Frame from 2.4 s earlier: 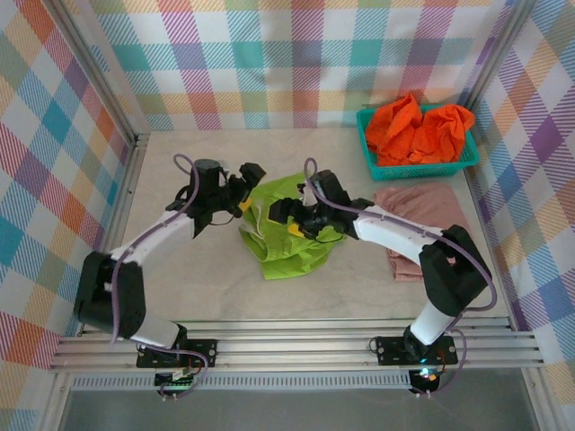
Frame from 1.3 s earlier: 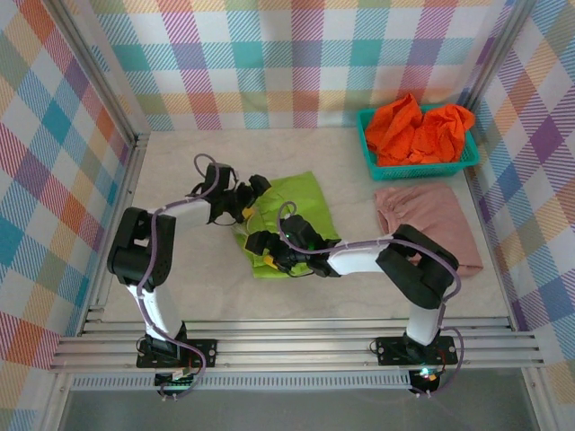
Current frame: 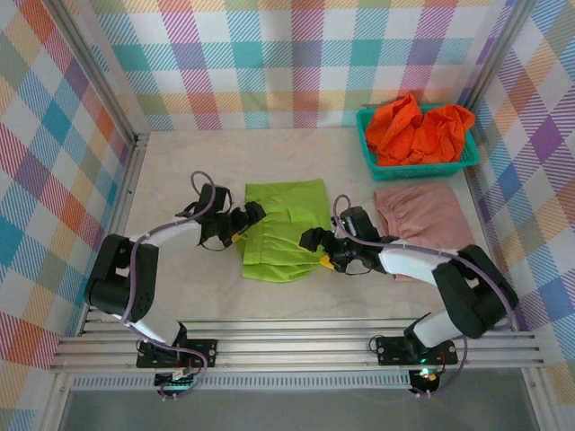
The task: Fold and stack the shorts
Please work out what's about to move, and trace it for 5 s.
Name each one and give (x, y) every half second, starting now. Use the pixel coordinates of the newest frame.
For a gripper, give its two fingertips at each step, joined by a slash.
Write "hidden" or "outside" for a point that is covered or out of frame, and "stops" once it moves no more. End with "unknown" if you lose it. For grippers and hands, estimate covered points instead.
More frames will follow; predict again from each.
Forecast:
green shorts: (286, 230) (286, 230) (287, 230) (287, 230) (287, 230) (286, 229) (283, 230) (311, 229) (345, 226) (379, 222) (399, 213)
robot's left gripper: (242, 233)/(263, 216) (254, 213)/(275, 198) (256, 241)/(277, 226) (257, 240)/(277, 226) (257, 240)/(277, 226) (257, 240)/(277, 226) (245, 238)/(267, 224) (227, 230)/(249, 215) stops
robot's right gripper: (300, 245)/(319, 259) (326, 207)/(350, 213) (319, 211)/(340, 219) (314, 217)/(332, 226) (306, 218)/(323, 227) (302, 219)/(315, 227) (308, 224)/(309, 224) (333, 212)/(334, 212) (368, 208)/(370, 207) (392, 196)/(394, 195) (414, 185)/(415, 184)

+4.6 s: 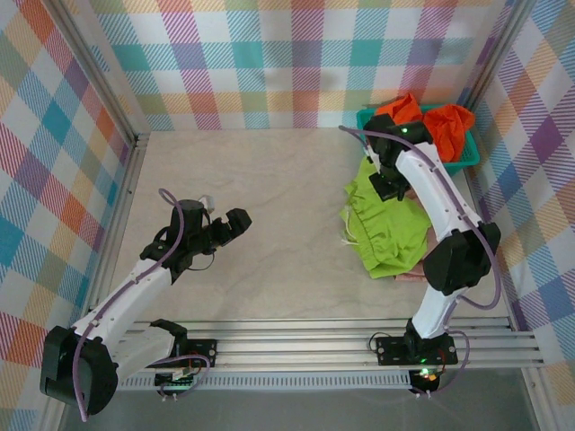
green shorts: (386, 222) (402, 211) (418, 217) (426, 223) stops
orange shorts: (417, 134) (417, 134) (417, 134) (417, 134) (417, 134) (417, 134) (417, 134) (417, 134) (417, 134) (417, 134) (406, 125)
robot's right gripper: (396, 193)/(397, 192) (421, 184)/(422, 184) (443, 190)/(444, 189) (456, 195)/(490, 184) (407, 195)/(438, 204) (425, 208)/(441, 233) (395, 167)/(423, 183) (387, 130)/(416, 140) (387, 144)/(400, 147) (390, 137)/(391, 137) (386, 86)/(387, 87)

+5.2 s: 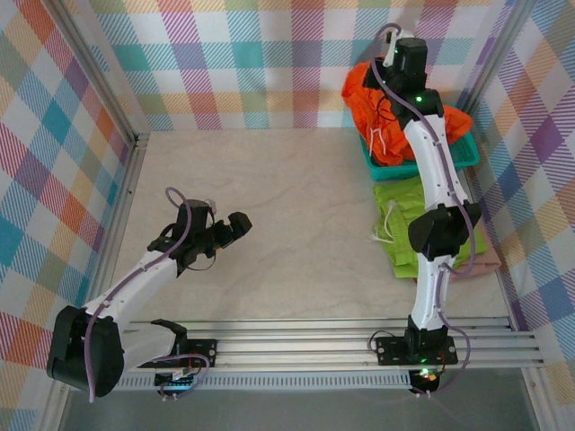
orange shorts: (399, 119) (334, 135) (327, 167) (327, 167) (327, 167) (328, 167) (279, 145) (243, 157) (236, 198) (239, 201) (240, 202)
robot's left gripper: (225, 240)/(247, 224) (218, 232)/(240, 216) (208, 224)/(231, 206) (249, 201)/(271, 187) (249, 188)/(270, 179) (262, 185)/(264, 184) (255, 87)/(255, 87) (210, 94)/(210, 94) (238, 141)/(238, 141) (254, 168)/(254, 168) (252, 164)/(252, 164)
robot's right gripper: (374, 64)/(375, 64) (273, 97)/(279, 94) (280, 190)/(303, 183) (340, 187)/(366, 195) (343, 194)/(369, 201) (343, 197)/(370, 204) (352, 191)/(379, 197) (343, 193)/(370, 197) (295, 214)/(319, 216) (241, 211)/(263, 208) (246, 217)/(260, 216)

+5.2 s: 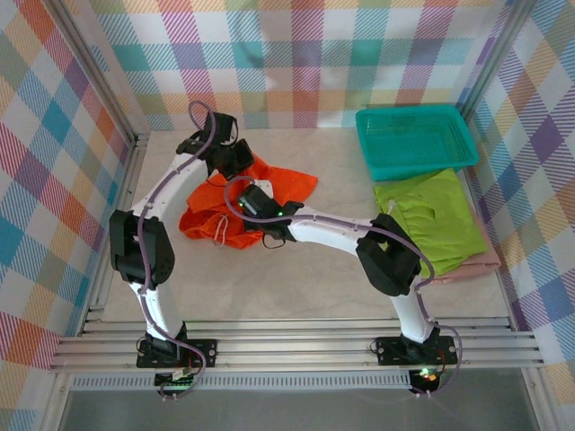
orange shorts: (240, 202) (269, 161) (240, 160) (262, 187) (267, 193) (267, 193) (267, 192) (271, 183) (256, 155) (249, 173) (261, 204)
robot's left gripper: (249, 162)/(249, 162) (218, 118)/(218, 118) (213, 121)/(215, 120) (188, 217)/(210, 200) (205, 262)/(218, 244) (217, 256)/(226, 242) (222, 255)/(225, 250) (210, 203)/(211, 203) (131, 110)/(131, 109) (116, 114)/(116, 114) (175, 211)/(175, 211)
robot's right gripper: (254, 213)/(257, 213) (272, 118)/(273, 118) (273, 116)/(274, 115) (333, 174)/(335, 174) (333, 193)/(335, 192) (333, 195)/(335, 194) (333, 195)/(335, 195) (336, 193)/(337, 192) (338, 127)/(340, 126) (339, 145)/(341, 144) (321, 199)/(322, 198)

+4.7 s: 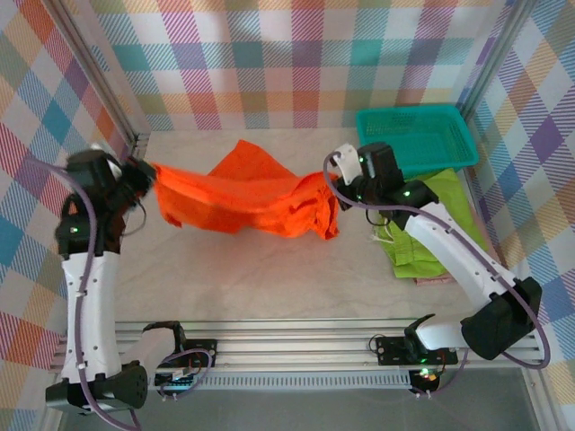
orange shorts: (252, 196) (253, 182) (232, 145) (233, 173) (247, 223) (249, 226) (253, 214) (256, 204) (256, 206) (256, 206) (256, 197)
robot's left gripper: (148, 166)/(148, 166) (174, 178)/(174, 178) (106, 63)/(106, 63) (141, 184)/(141, 184) (152, 231)/(154, 229) (154, 232)/(155, 230) (162, 234)/(162, 233) (178, 249)/(178, 248) stops
robot's right gripper: (335, 182)/(337, 182) (306, 170)/(307, 169) (316, 87)/(318, 86) (321, 197)/(322, 195) (302, 284)/(310, 255) (275, 237)/(300, 237) (292, 205)/(317, 213) (300, 182)/(326, 190) (336, 239)/(351, 253) (333, 241)/(342, 253) (334, 239)/(334, 240)

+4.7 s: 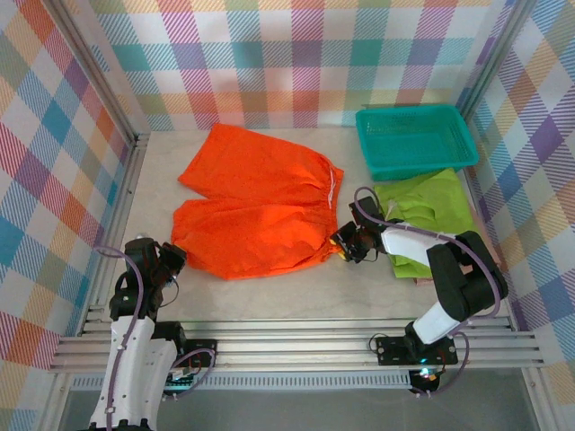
orange shorts: (256, 206) (256, 191) (248, 185) (247, 195) (257, 204) (255, 197) (260, 193) (265, 189) (264, 197) (263, 205) (263, 209)
robot's left gripper: (181, 252)/(181, 251) (169, 234)/(169, 234) (133, 184)/(133, 184) (144, 195)/(144, 195) (149, 210)/(149, 210) (163, 156)/(163, 156) (173, 128)/(190, 116) (196, 175)/(216, 155) (215, 214)/(236, 195) (190, 243)/(210, 221) (163, 214)/(185, 190)
robot's right gripper: (333, 242)/(339, 251) (337, 227)/(337, 228) (343, 199)/(343, 200) (351, 195)/(352, 196) (352, 226)/(352, 227) (346, 193)/(347, 193) (344, 158)/(361, 172) (300, 167)/(322, 181) (307, 190)/(329, 204) (312, 207)/(334, 220) (310, 211)/(335, 220)

